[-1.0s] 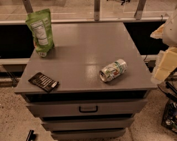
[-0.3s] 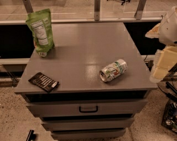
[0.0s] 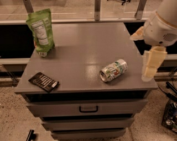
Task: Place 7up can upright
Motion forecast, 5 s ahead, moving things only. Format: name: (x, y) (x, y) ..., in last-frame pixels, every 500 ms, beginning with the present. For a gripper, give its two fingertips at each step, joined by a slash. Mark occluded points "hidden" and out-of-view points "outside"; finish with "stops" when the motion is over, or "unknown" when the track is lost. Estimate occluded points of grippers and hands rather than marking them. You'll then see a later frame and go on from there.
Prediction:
robot gripper with yellow fingers: (131, 38)/(145, 80) (117, 46)/(138, 83) (105, 54)/(131, 89) (101, 59)/(126, 92) (96, 61)/(122, 93) (94, 61)/(119, 94) (93, 60)/(117, 92) (96, 64)/(114, 87) (100, 67)/(113, 83) (100, 69)/(112, 84) (100, 70)/(111, 84)

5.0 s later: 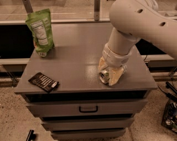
silver and green 7up can: (113, 72) (113, 65) (113, 57) (112, 51) (109, 50) (97, 48) (87, 51) (78, 55) (73, 59) (71, 61) (71, 63)
robot gripper with yellow fingers: (100, 70)/(111, 84) (100, 61)/(109, 75) (99, 51)/(107, 66) (99, 44)/(105, 59) (96, 42)/(102, 57) (87, 38)/(91, 55) (79, 39)/(82, 56) (71, 42)/(73, 58) (67, 46)/(69, 61) (66, 48)/(68, 63) (65, 47)/(70, 66)

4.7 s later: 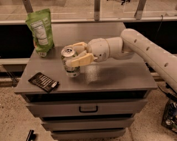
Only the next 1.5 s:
silver and green 7up can: (71, 62) (72, 64) (72, 65) (73, 66)
robot gripper with yellow fingers: (65, 48)/(67, 63) (65, 47)/(71, 68) (65, 45)/(75, 72) (64, 44)/(77, 75)

